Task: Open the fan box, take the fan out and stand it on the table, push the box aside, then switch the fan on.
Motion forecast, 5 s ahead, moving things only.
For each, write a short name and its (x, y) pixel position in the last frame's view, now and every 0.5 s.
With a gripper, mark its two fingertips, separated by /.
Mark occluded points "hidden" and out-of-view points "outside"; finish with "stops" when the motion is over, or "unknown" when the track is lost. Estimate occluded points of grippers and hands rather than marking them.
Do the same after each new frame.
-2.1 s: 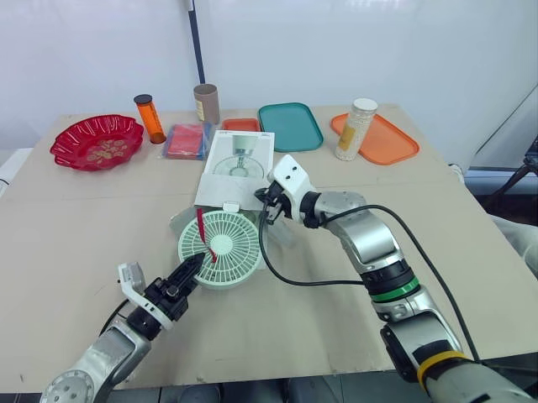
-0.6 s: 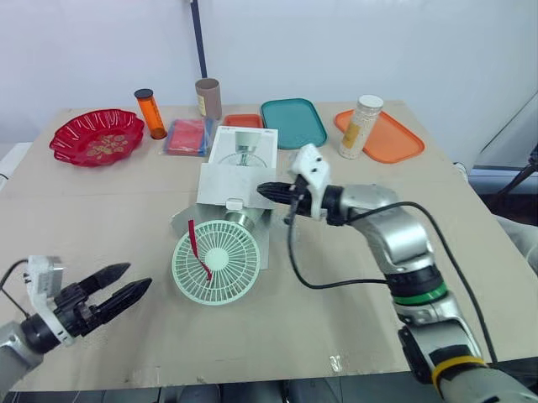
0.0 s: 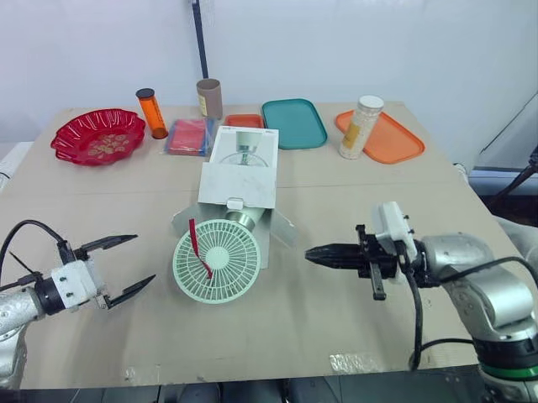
mint green desk fan: (222, 253) (222, 253) (223, 252) (224, 252) (224, 252) (226, 252) (223, 262) (213, 281) (208, 280) (201, 273) (185, 263)
left gripper: (138, 236)/(156, 275) (166, 228)/(177, 265) (179, 234)/(184, 268) (192, 240)/(191, 270) (204, 246)/(198, 272) (208, 250)/(199, 272) (203, 259)/(192, 284) (189, 276)/(178, 304) (185, 274)/(175, 307) (174, 265)/(167, 304) (151, 254)/(152, 298)
right gripper: (305, 253)/(305, 256) (301, 260)/(301, 264) (301, 262)/(301, 266) (301, 264)/(301, 268) (301, 266)/(301, 269) (301, 266)/(301, 269) (299, 264)/(299, 268) (292, 261)/(292, 264) (282, 259)/(282, 264) (278, 254)/(278, 258) (273, 250)/(273, 254)

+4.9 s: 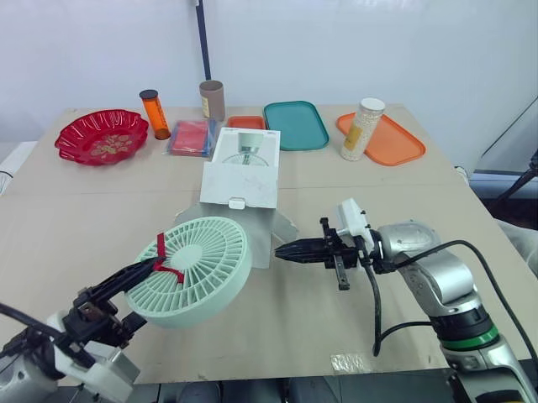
mint green desk fan: (196, 267) (139, 247) (82, 227) (44, 196) (54, 221) (64, 218) (71, 214) (78, 210) (85, 207) (90, 200) (94, 194)
left gripper: (165, 258)/(161, 302) (98, 241)/(112, 279) (32, 225)/(64, 255) (0, 186)/(19, 215) (0, 203)/(33, 232) (12, 201)/(45, 229) (21, 203)/(57, 226) (30, 204)/(68, 223) (39, 206)/(80, 220) (44, 202)/(86, 214) (48, 197)/(92, 209)
right gripper: (274, 250)/(274, 254) (270, 249)/(270, 253) (266, 248)/(266, 252) (261, 252)/(261, 256) (261, 254)/(261, 258) stops

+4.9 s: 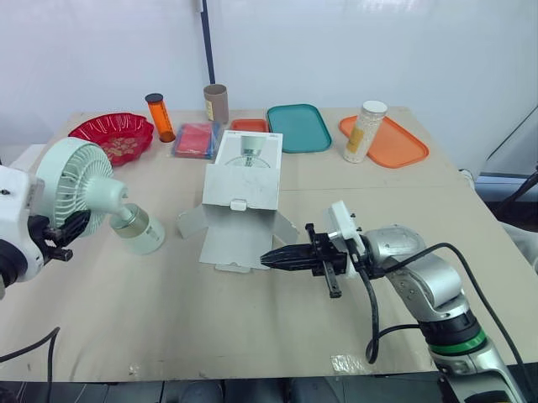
mint green desk fan: (93, 196) (95, 187) (97, 179) (93, 184) (95, 181) (96, 180) (92, 182) stops
white cardboard fan box: (240, 191) (240, 191) (240, 191) (240, 191) (240, 191) (240, 191) (240, 191) (240, 191) (242, 189) (245, 187) (264, 190)
left gripper: (49, 198)/(91, 210) (43, 192)/(98, 206) (38, 186)/(105, 203) (34, 179)/(102, 193) (26, 160)/(94, 170) (48, 150)/(110, 163) (167, 185)/(202, 219) (170, 230)/(198, 258) (168, 231)/(198, 257) (166, 232)/(198, 258) (168, 235)/(198, 262)
right gripper: (260, 258)/(261, 262) (259, 257)/(260, 262) (259, 257)/(259, 261) (259, 255)/(259, 259) (260, 253)/(260, 257) (262, 246)/(262, 250) (272, 220)/(270, 227) (287, 198)/(276, 215) (282, 203)/(276, 213) (281, 206)/(278, 210) (306, 205)/(303, 208)

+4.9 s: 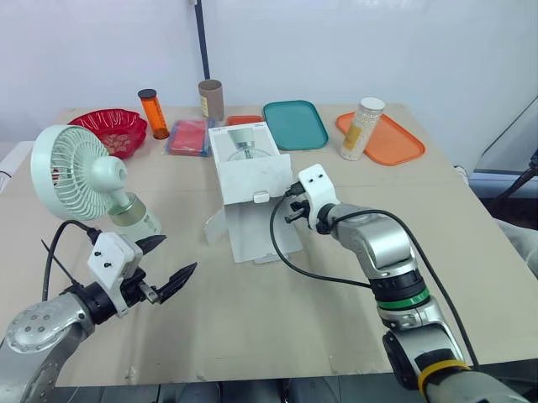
white cardboard fan box: (253, 186) (308, 206) (335, 208) (362, 210) (372, 211) stops
left gripper: (166, 236)/(198, 263) (173, 233)/(201, 260) (178, 231)/(204, 259) (183, 229)/(206, 258) (187, 233)/(210, 263) (171, 245)/(200, 271) (119, 245)/(160, 260) (53, 234)/(106, 238) (19, 209)/(78, 208) (43, 194)/(98, 196) (55, 191)/(93, 189)
right gripper: (293, 202)/(290, 206) (359, 215)/(356, 218) (400, 208)/(383, 218) (442, 200)/(409, 218) (388, 171)/(361, 206) (300, 178)/(285, 216) (269, 196)/(256, 230) (261, 198)/(250, 232) stops

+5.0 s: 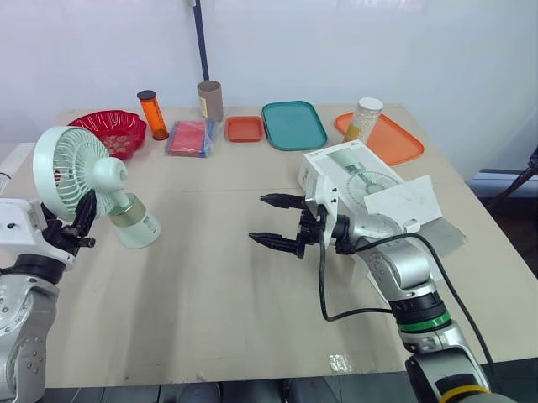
mint green desk fan: (92, 182) (126, 176) (161, 170) (173, 173) (181, 173) (181, 172) (185, 170) (195, 165) (231, 181) (242, 215) (244, 233)
left gripper: (55, 191)/(93, 189) (90, 183)/(127, 182) (124, 175)/(161, 175) (141, 175)/(175, 177) (152, 173)/(184, 175) (152, 172)/(184, 174) (130, 166)/(165, 171) (76, 152)/(121, 163) (114, 190)/(128, 195) (176, 227)/(180, 230) (218, 247)/(220, 250)
right gripper: (260, 198)/(248, 234) (243, 187)/(227, 222) (225, 176)/(207, 211) (221, 174)/(198, 203) (213, 180)/(196, 198) (208, 183)/(197, 194) (209, 181)/(199, 190) (216, 178)/(207, 186) (247, 196)/(240, 206) (254, 226)/(251, 238) (255, 240)/(252, 253)

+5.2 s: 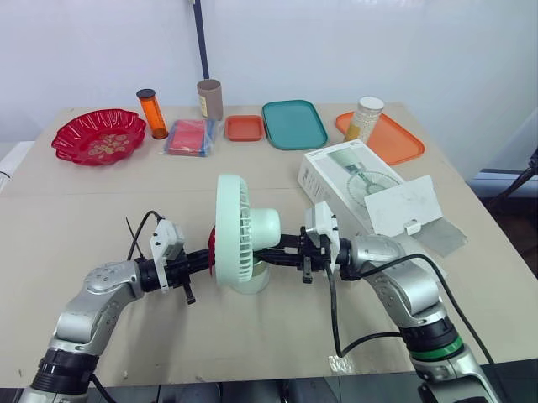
mint green desk fan: (244, 234) (245, 236) (245, 236) (245, 236) (245, 236) (244, 235) (244, 229) (250, 210) (247, 199) (236, 168) (226, 166)
left gripper: (229, 251)/(230, 254) (233, 257)/(235, 260) (235, 259)/(237, 263) (235, 259)/(237, 263) (235, 259)/(237, 263) (234, 259)/(235, 263) (217, 250)/(219, 254) (194, 242)/(203, 252) (179, 240)/(205, 263) (175, 240)/(202, 261) (174, 239)/(202, 260)
right gripper: (255, 242)/(251, 254) (256, 243)/(253, 256) (256, 243)/(254, 256) (256, 243)/(254, 256) (256, 243)/(254, 256) (255, 242)/(252, 255) (255, 237)/(252, 250) (263, 222)/(259, 234) (261, 212)/(255, 223) (254, 181)/(246, 190) (246, 178)/(236, 188)

